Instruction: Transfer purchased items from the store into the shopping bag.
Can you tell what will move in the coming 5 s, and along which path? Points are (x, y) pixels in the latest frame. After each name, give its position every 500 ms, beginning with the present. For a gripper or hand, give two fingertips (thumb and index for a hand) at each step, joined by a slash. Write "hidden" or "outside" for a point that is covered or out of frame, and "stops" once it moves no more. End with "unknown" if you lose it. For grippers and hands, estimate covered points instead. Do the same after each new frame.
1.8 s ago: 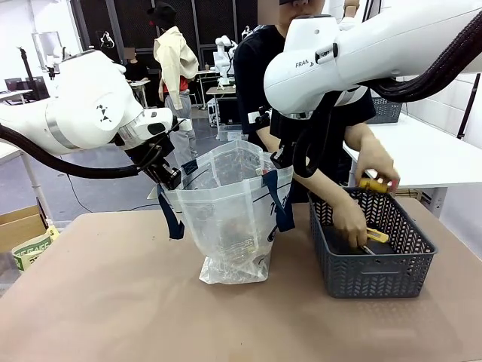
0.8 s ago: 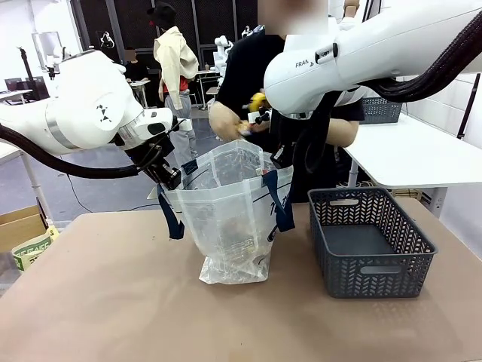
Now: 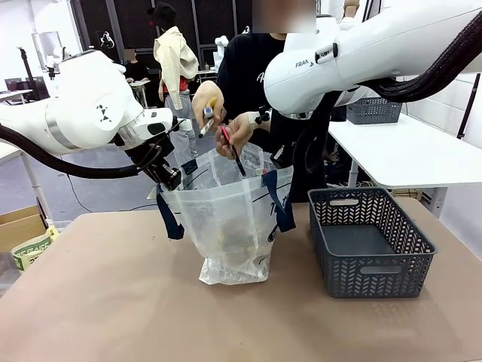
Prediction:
dark gray plastic basket: (369, 243) (369, 243) (368, 242) (368, 235) (369, 236) (369, 241) (369, 241) (369, 241) (369, 241) (369, 242) (369, 203)
yellow utility knife: (210, 106) (222, 173) (239, 260) stops
white marker pen: (206, 127) (217, 181) hidden hidden hidden hidden hidden hidden hidden hidden hidden
hand on the left: (216, 124)/(204, 128) (228, 169)/(216, 181) (250, 152)/(235, 164) (257, 150)/(250, 158) outside outside outside outside outside outside outside
hand on the right: (231, 143)/(222, 149) (236, 95)/(230, 127) (290, 156)/(291, 165) (340, 192)/(343, 201) (340, 192)/(343, 201) (342, 191)/(347, 201) outside outside (326, 181)/(337, 197) (338, 186)/(335, 201) (343, 159)/(342, 173)

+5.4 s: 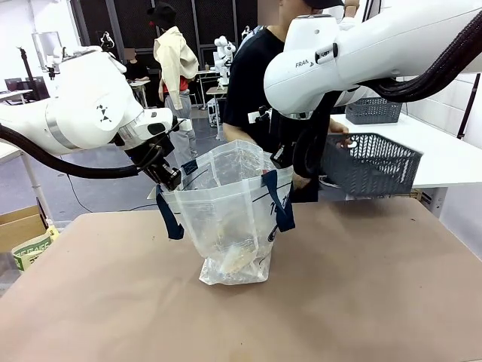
translucent shopping bag with blue handles: (229, 211) (229, 211) (229, 211) (232, 214) (235, 217) (238, 220) (239, 222) (240, 223) (240, 223) (242, 226) (242, 227)
dark gray plastic basket: (368, 164) (390, 139) (413, 140) (418, 142) (423, 143) (426, 144) stops
hand on the left: (319, 175)/(322, 186) (357, 123)/(373, 146) (386, 135)/(402, 146) (394, 135)/(411, 147) (403, 136)/(419, 147) (408, 136)/(424, 148) (410, 136)/(424, 150) (380, 155)/(386, 168) (328, 188)/(324, 198) (324, 199)/(316, 207) (318, 199)/(311, 208)
hand on the right: (346, 131)/(349, 143) (355, 121)/(352, 130) (374, 128)/(371, 134) (381, 129)/(377, 135) (388, 131)/(383, 136) (391, 130)/(386, 136) (389, 128)/(385, 135) outside outside outside outside
robot's left gripper: (179, 197)/(179, 197) (179, 197)/(179, 197) (179, 197)/(179, 197) (187, 190)/(187, 190) (206, 185)/(205, 185) (210, 186)/(210, 186) (216, 188)/(216, 189) (218, 189)/(218, 189) (222, 189)/(222, 189) (230, 189)/(230, 189) (232, 189)/(231, 189)
robot's right gripper: (286, 181)/(286, 181) (286, 181)/(286, 181) (286, 181)/(286, 181) (282, 180)/(282, 180) (274, 181)/(274, 181) (268, 181)/(267, 181) (259, 184)/(258, 184) (257, 184)/(256, 184) (258, 184)/(257, 184) (252, 185)/(252, 185) (247, 186)/(247, 186)

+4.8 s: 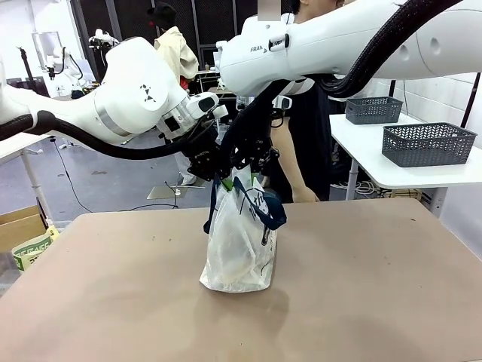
dark gray plastic basket: (374, 110) (374, 110) (374, 110) (374, 110) (374, 110) (373, 114) (381, 120) (391, 125) (398, 127) stops
hand on the right: outside outside (339, 107)/(334, 121) (350, 104)/(348, 114) (357, 104)/(353, 114) (358, 107)/(353, 118) (363, 113)/(359, 124) (371, 118)/(367, 130) (376, 119)/(371, 133) (355, 122)/(352, 132) outside
robot's left gripper: (232, 189)/(232, 189) (237, 186)/(228, 189) (241, 177)/(219, 185) (244, 171)/(215, 181) (250, 181)/(222, 190) (249, 190)/(219, 194) (244, 195)/(225, 197) (237, 196)/(232, 196) stops
robot's right gripper: (249, 186)/(248, 186) (247, 185)/(246, 185) (247, 184)/(246, 184) (246, 184)/(246, 184) (245, 185)/(244, 185) (246, 185)/(246, 185) (246, 185)/(245, 185) (246, 186)/(245, 186) (245, 186)/(244, 186) (245, 186)/(245, 186) (260, 176)/(245, 173)

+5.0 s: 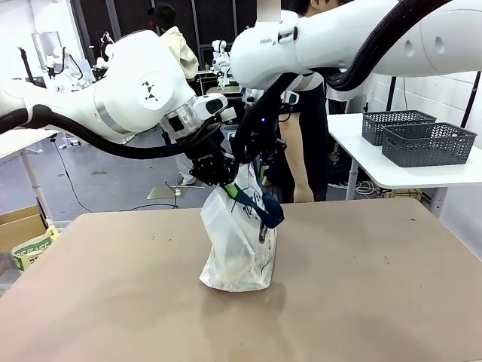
translucent shopping bag with blue handles: (241, 225) (241, 223) (241, 223) (241, 223) (241, 223) (241, 223) (241, 223) (238, 220) (226, 204) (193, 178) (146, 169)
hand on the left: (313, 199)/(307, 206) (315, 199)/(308, 206) (314, 201)/(308, 209) (309, 202)/(305, 210) (296, 201)/(297, 208) (285, 199)/(290, 206) (280, 196)/(286, 203) (269, 187)/(274, 196) (263, 184)/(271, 194) stops
robot's left gripper: (234, 196)/(233, 196) (234, 195)/(233, 196) (234, 195)/(233, 196) (234, 195)/(233, 196) (234, 195)/(233, 196) (234, 195)/(233, 196) (234, 195)/(233, 196) (230, 192)/(229, 192) (218, 168)/(217, 168) (188, 145)/(187, 145) (130, 140)/(129, 139)
robot's right gripper: (260, 176)/(245, 173) (287, 149)/(255, 142) (313, 137)/(289, 137) (323, 142)/(309, 144) (321, 139)/(307, 142) (313, 131)/(308, 137) (331, 132)/(333, 139) stops

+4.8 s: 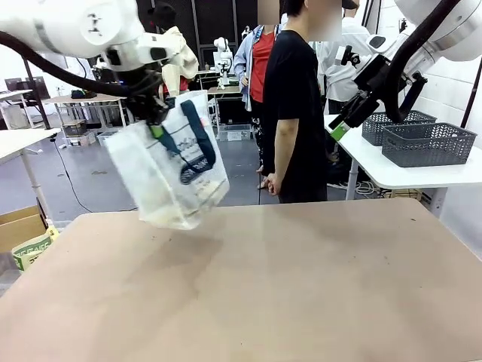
translucent shopping bag with blue handles: (170, 161) (109, 181) (79, 197) (71, 202) (65, 202) (60, 203) (57, 211) (57, 218) stops
hand on the left: (262, 184)/(270, 194) (267, 189)/(273, 198) (276, 197)/(282, 204) (285, 201)/(291, 207) (291, 202)/(297, 208) (297, 203)/(303, 209) (302, 202)/(308, 209) (304, 203)/(310, 210) (303, 203)/(309, 210) (303, 202)/(310, 208) (306, 201)/(313, 207)
robot's left gripper: (155, 136)/(154, 135) (92, 151)/(90, 151) (60, 169)/(59, 168) (62, 173)/(61, 173) (65, 175)/(64, 175) (48, 175)/(47, 174) (36, 186)/(35, 186) (33, 193)/(32, 192) (34, 193)/(32, 193) (40, 193)/(23, 187) (44, 182)/(13, 171)

